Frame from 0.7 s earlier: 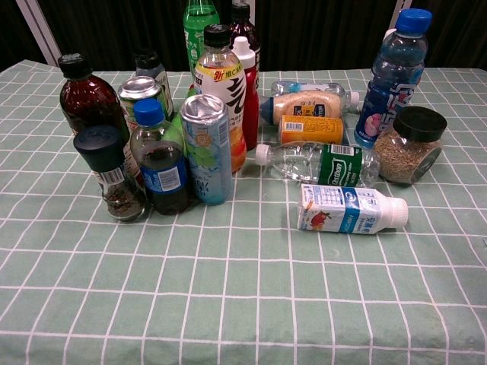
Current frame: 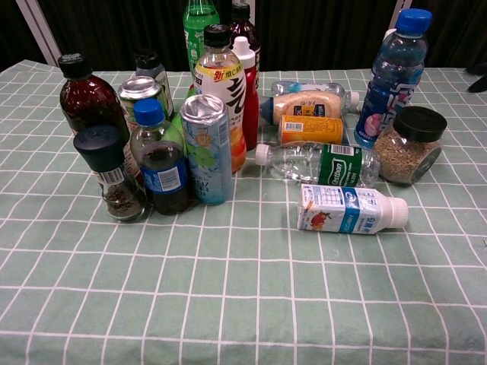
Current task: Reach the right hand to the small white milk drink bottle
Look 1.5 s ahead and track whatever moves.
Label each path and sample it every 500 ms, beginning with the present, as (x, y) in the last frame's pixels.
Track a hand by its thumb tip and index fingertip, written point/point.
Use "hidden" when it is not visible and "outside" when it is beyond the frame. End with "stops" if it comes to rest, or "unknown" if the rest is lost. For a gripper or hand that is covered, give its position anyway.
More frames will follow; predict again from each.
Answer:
small white milk drink bottle: (350, 210) (350, 210) (351, 212) (362, 219)
right robot hand: (485, 133)/(468, 90) (367, 223)/(297, 154) (337, 243)/(269, 182) (352, 247)/(298, 204)

